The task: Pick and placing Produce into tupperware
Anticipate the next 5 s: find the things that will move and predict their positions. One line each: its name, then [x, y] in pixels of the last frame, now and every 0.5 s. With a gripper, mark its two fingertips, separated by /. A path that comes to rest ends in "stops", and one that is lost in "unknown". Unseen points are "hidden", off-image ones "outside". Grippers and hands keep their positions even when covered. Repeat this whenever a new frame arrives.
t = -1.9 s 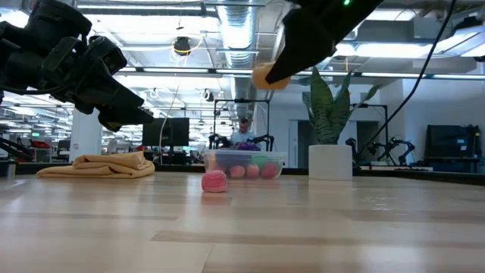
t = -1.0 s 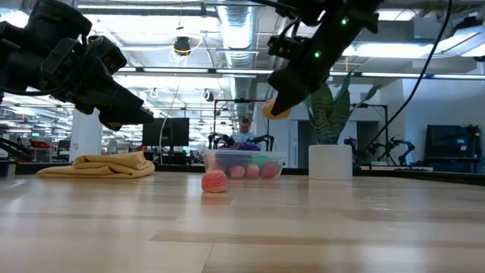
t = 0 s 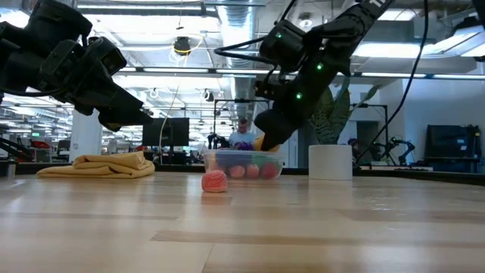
robot's left gripper: [153, 121]/[142, 107] [153, 121]/[142, 107] [153, 121]/[142, 108] [152, 124]/[142, 109] [161, 112]/[143, 97] [208, 145]/[194, 137] [228, 165]/[217, 164] [226, 170]/[216, 170] [225, 170]/[214, 171] [221, 174]/[210, 178] [225, 174]/[215, 179]
robot's right gripper: [263, 148]/[271, 142] [261, 150]/[269, 144] [256, 142]/[266, 135] [271, 111]/[280, 109] [323, 77]/[316, 87] [404, 22]/[389, 35] [451, 21]/[423, 40] [434, 30]/[411, 58] outside/[378, 36] [393, 16]/[341, 59] [389, 16]/[339, 59]

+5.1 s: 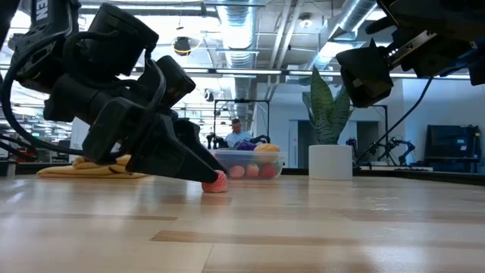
pink yarn-like ball: [214, 181] [214, 181] [214, 181] [215, 181] [215, 181] [220, 167] [233, 131] [230, 122] [221, 132] [217, 142] [214, 151]
robot's left gripper: [226, 175]/[216, 180] [224, 179]/[215, 186] [222, 181]/[216, 186] [224, 178]/[219, 181] [224, 177]/[220, 180] [229, 169]/[226, 170] [242, 127]/[244, 129] [233, 115]/[236, 115] [219, 133]/[223, 132] [218, 138]/[221, 136] [215, 142]/[219, 140]
robot's right gripper: [390, 16]/[339, 59] [390, 15]/[339, 58] [390, 15]/[339, 59] [391, 17]/[340, 60] [391, 19]/[340, 62] [391, 20]/[340, 63] [400, 24]/[346, 67] [409, 21]/[351, 66] stops

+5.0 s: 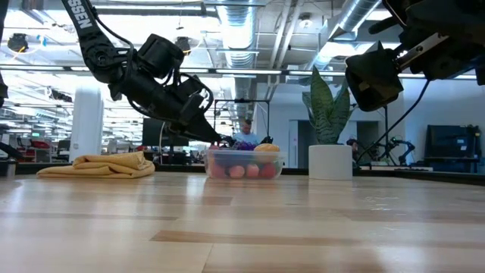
robot's left gripper: [215, 142]/[219, 140] [219, 126]/[225, 125] [211, 78]/[217, 78] [199, 50]/[203, 46] [175, 54]/[175, 51] [142, 48]/[140, 42] [137, 65]/[136, 57] [135, 60]/[131, 51] [133, 72]/[128, 65] stops
robot's right gripper: [407, 21]/[350, 65] [404, 20]/[348, 64] [334, 51]/[309, 81] [313, 29]/[295, 52] [338, 18]/[316, 38] [357, 20]/[335, 37] [374, 18]/[350, 36] [376, 17]/[351, 36] [401, 9]/[365, 30] [408, 11]/[375, 32] [410, 13]/[377, 33]

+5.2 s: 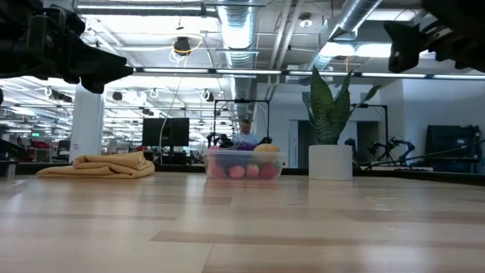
robot's left gripper: [132, 73]/[126, 66] [132, 73]/[126, 66] [133, 71]/[126, 63] [132, 71]/[125, 64] [130, 69]/[120, 62] [127, 65]/[115, 57] [125, 63]/[113, 56] [126, 64]/[116, 58] [127, 64]/[116, 59] stops
robot's right gripper: [419, 2]/[384, 24] outside/[407, 9] [437, 12]/[399, 32] [449, 3]/[405, 22] [433, 28]/[395, 46] [433, 29]/[396, 48] [434, 32]/[396, 51] [438, 28]/[398, 48] [419, 49]/[388, 69] [427, 43]/[392, 63] [425, 45]/[393, 65]

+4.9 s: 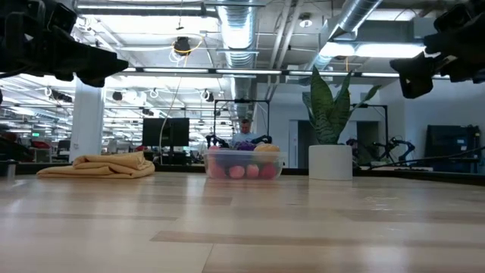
robot's right gripper: [423, 44]/[391, 64] [413, 54]/[387, 74] [405, 57]/[383, 78] [407, 69]/[384, 89] [407, 70]/[384, 90] [407, 70]/[384, 90] [394, 77]/[377, 93] stops

